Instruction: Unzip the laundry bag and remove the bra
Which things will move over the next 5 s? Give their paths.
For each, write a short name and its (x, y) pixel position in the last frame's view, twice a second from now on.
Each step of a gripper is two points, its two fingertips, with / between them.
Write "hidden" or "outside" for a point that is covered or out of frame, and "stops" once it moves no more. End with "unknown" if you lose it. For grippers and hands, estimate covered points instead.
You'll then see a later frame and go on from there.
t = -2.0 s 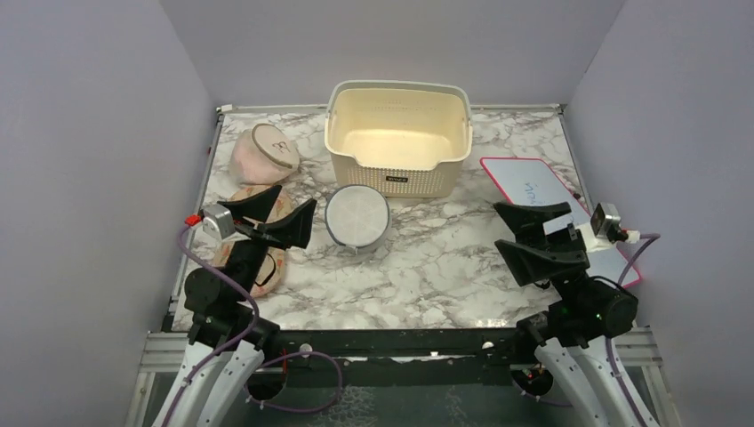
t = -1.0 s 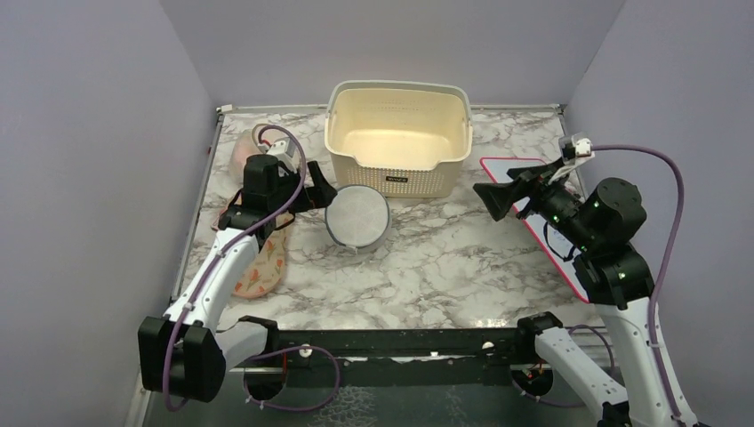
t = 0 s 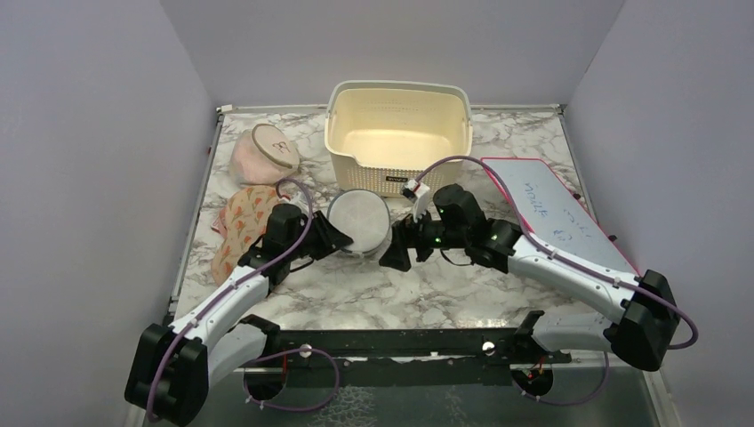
robot's left gripper: (348, 241)/(352, 239) (353, 242)/(354, 241) (356, 242)/(356, 241) (357, 243)/(358, 241) (357, 244)/(358, 242) (357, 247)/(358, 246) (342, 241)/(365, 234) (332, 222)/(364, 224) (377, 239)/(397, 266) (382, 240)/(390, 252) (384, 236)/(386, 238)
robot's right gripper: (379, 262)/(396, 247) (369, 271)/(378, 263) (366, 270)/(374, 264) (363, 264)/(368, 260) (364, 261)/(366, 260) (387, 255)/(388, 254) (401, 246)/(401, 245) (400, 237)/(400, 236) stops

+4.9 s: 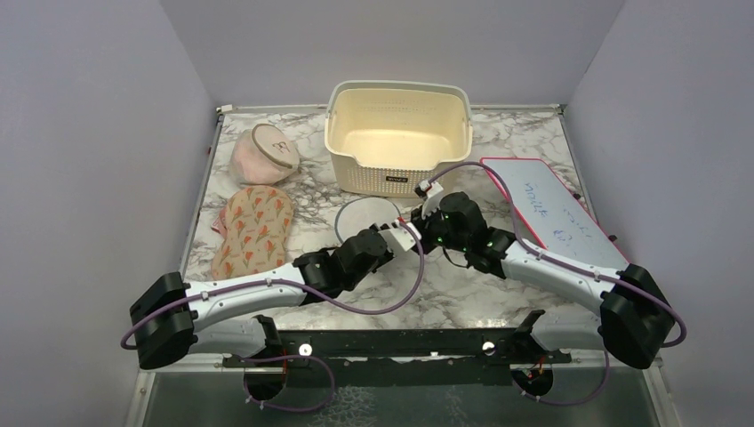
white mesh laundry bag: (369, 234) (379, 239) (389, 238) (391, 242) (398, 250) (407, 257) stops
robot's left gripper: (383, 236)/(385, 239) (393, 245)/(394, 247) (400, 251)/(410, 268) (408, 242)/(421, 256) (408, 245)/(409, 247) (404, 246)/(406, 249) (415, 239)/(425, 248) (420, 241)/(422, 243) (411, 241)/(413, 243) (406, 227)/(408, 229) (396, 232)/(411, 250)
robot's right gripper: (399, 237)/(399, 237) (412, 228)/(412, 227) (417, 233)/(418, 232) (418, 238)/(418, 237) (422, 237)/(423, 237) (431, 228)/(432, 228) (428, 235)/(428, 234) (427, 235)/(428, 235) (429, 232)/(429, 232) (430, 228)/(430, 227) (424, 225)/(425, 224)

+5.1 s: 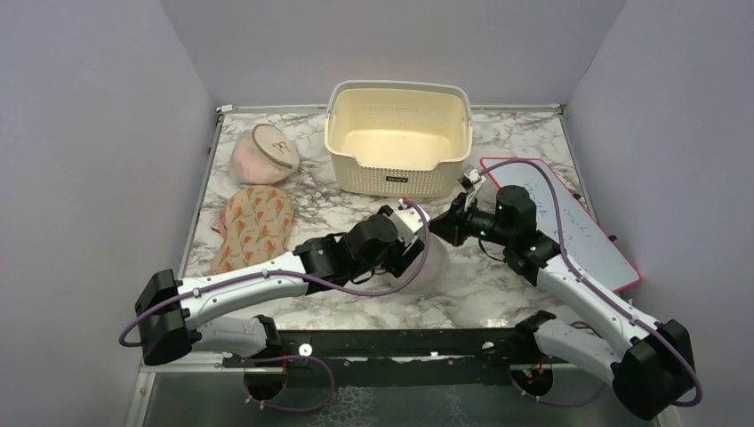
robot's left gripper: (396, 233)/(413, 252) (409, 231)/(421, 242) (410, 235)/(412, 237) (412, 233)/(414, 235) (411, 229)/(412, 232) (401, 226)/(411, 241) (403, 231)/(410, 241) (403, 230)/(404, 233) (406, 230)/(408, 233) (409, 228)/(411, 231) (391, 211)/(393, 213)
robot's right gripper: (424, 226)/(424, 225) (424, 228)/(425, 228) (426, 229)/(426, 229) (426, 229)/(426, 228) (423, 231)/(424, 230) (425, 221)/(425, 220) (424, 223)/(425, 223) (423, 222)/(424, 222) (418, 225)/(418, 224) (410, 234)/(410, 233) (413, 224)/(425, 215)

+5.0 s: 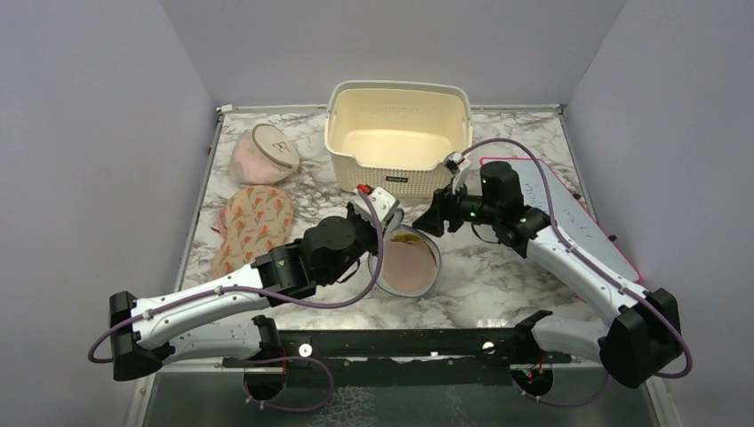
white mesh laundry bag: (404, 258) (397, 249) (394, 245) (390, 247) (382, 251) (385, 249) (386, 249) stops
pink bra: (408, 267) (403, 258) (401, 249) (404, 249) stops
robot's left gripper: (391, 212)/(393, 214) (382, 197)/(385, 198) (366, 192)/(368, 192) (345, 208)/(352, 209) (324, 211)/(359, 219) (385, 224)/(406, 246) (412, 235)/(422, 265) (411, 237)/(420, 262) (413, 237)/(416, 243) (416, 233)/(430, 253) (420, 236)/(436, 263)
robot's right gripper: (413, 224)/(424, 215) (422, 243)/(441, 234) (428, 248)/(438, 244) stops

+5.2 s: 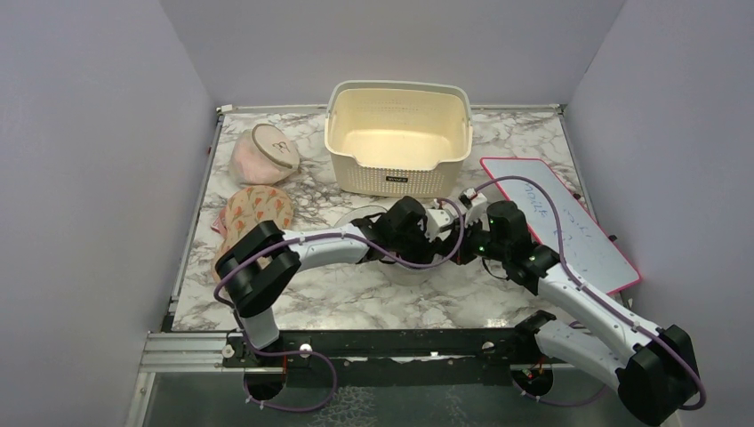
pink bra: (408, 248) (408, 248) (408, 246) (411, 237) (419, 211) (422, 161) (420, 113) (402, 117) (384, 140) stops
robot's left gripper: (424, 250)/(431, 262) (425, 251)/(427, 253) (414, 236)/(416, 239) (412, 228)/(414, 230) (413, 200)/(415, 202) (414, 133)/(417, 135) (412, 80)/(416, 81) (391, 76)/(415, 77) (362, 155)/(388, 159) (405, 242)/(417, 249) (397, 241)/(417, 245)

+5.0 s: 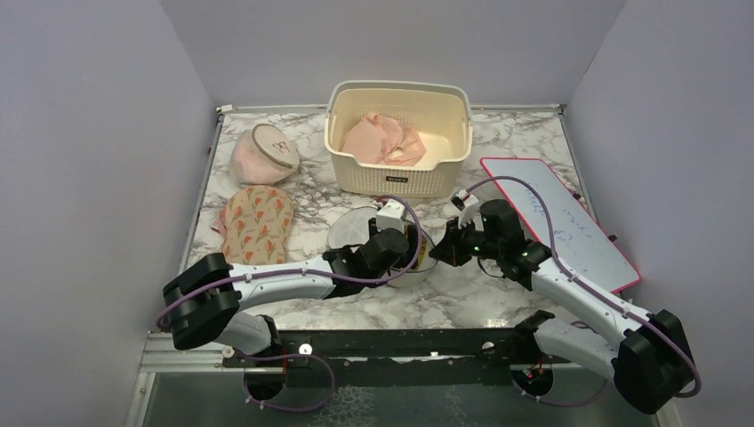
robot's left gripper: (398, 241)/(417, 245) (390, 247)/(413, 246) (383, 242)/(415, 238) (389, 235)/(405, 230) (403, 222)/(405, 222) (407, 233)/(414, 233) (411, 239)/(428, 241) (413, 241)/(427, 241) (412, 237)/(415, 237) (408, 231)/(411, 231) (410, 224)/(412, 225)

